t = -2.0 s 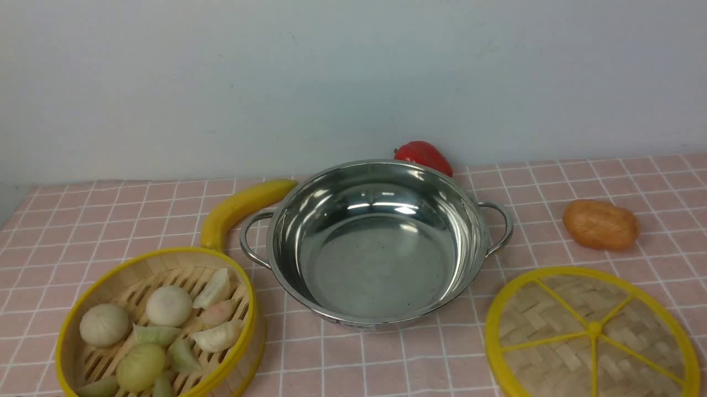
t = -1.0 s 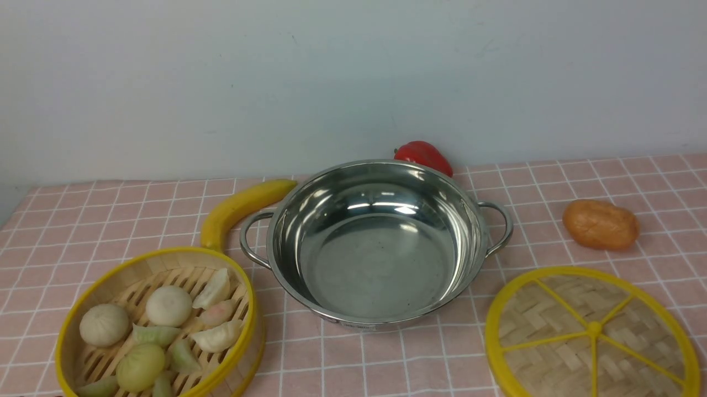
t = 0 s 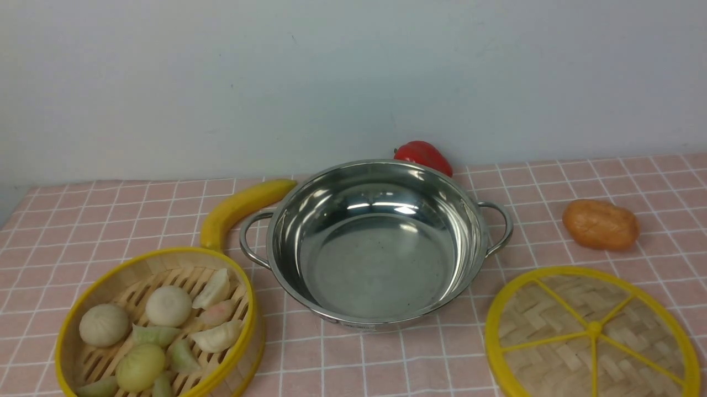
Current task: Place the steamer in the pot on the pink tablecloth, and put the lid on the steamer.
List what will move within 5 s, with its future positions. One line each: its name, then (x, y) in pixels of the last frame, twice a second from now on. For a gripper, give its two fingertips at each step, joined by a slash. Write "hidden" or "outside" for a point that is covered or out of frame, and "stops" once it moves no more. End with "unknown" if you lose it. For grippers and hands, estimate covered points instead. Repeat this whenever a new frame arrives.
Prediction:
bamboo steamer with dumplings: (160, 328) (160, 328) (160, 328) (160, 328) (152, 327) (146, 312) (268, 248) (367, 213) (374, 235) stops
robot's left gripper: outside outside outside (19, 369)/(49, 362) (62, 359)/(84, 353) outside (68, 188)/(73, 188) (293, 186)/(296, 187) (297, 214)/(300, 215) (293, 213)/(310, 217) (262, 55)/(307, 66)
robot's right gripper: outside outside outside outside outside outside outside outside outside outside (666, 306)/(690, 309)

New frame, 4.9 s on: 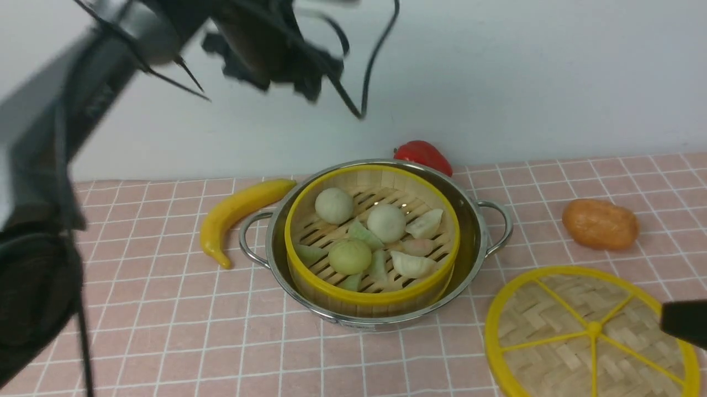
woven lid with yellow rim: (592, 341) (592, 341) (592, 341) (592, 341) (609, 340) (566, 266) (415, 194) (364, 193) (371, 208) (384, 218) (380, 219)
robot's left gripper: (268, 78)/(312, 89) outside outside outside (21, 393)/(21, 393) (21, 393)/(22, 393) (15, 390)/(17, 391) (8, 387)/(10, 388) stops
robot's right gripper: (678, 313)/(703, 317) (613, 269)/(633, 269) (594, 322)/(613, 320) (600, 318)/(620, 316) (589, 324)/(604, 323) (606, 222)/(622, 220) (390, 148)/(403, 146) (368, 164)/(381, 161) (377, 174)/(390, 170) (385, 193)/(398, 189) (377, 189)/(389, 185)

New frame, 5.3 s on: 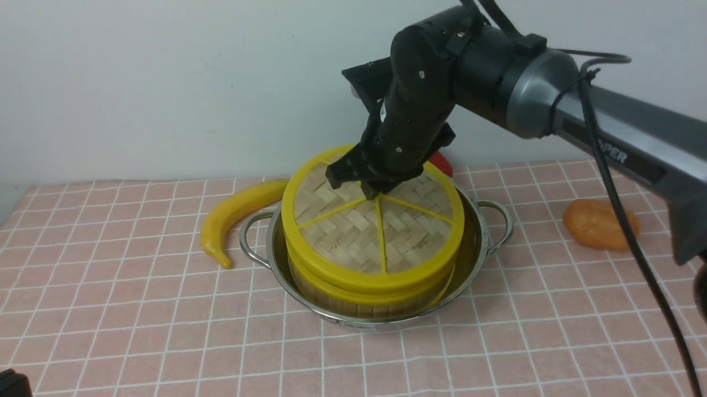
woven lid with yellow rim: (373, 217) (374, 224) (372, 223) (372, 224) (371, 223) (367, 216) (372, 221) (378, 230) stops
robot's right gripper: (370, 189)/(382, 185) (370, 202)/(381, 198) (369, 198)/(380, 194) (365, 197)/(376, 193) (365, 193)/(377, 189) (362, 176)/(374, 171) (380, 183)/(392, 178) (376, 201)/(387, 197) (371, 196)/(383, 191) stops

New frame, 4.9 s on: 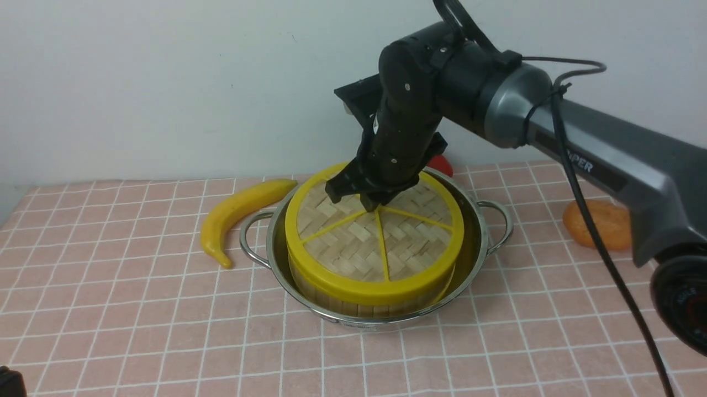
robot's left gripper: (1, 386)/(4, 387) (1, 386)/(4, 387) (0, 385)/(4, 387) outside/(7, 389) outside/(10, 390) outside/(11, 391) outside/(12, 391) outside/(14, 392) outside/(4, 395) (32, 395)/outside outside
robot's right gripper: (369, 203)/(381, 198) (367, 203)/(378, 198) (357, 192)/(373, 185) outside (653, 92)/(653, 92) (617, 252)/(619, 250) outside outside outside outside outside

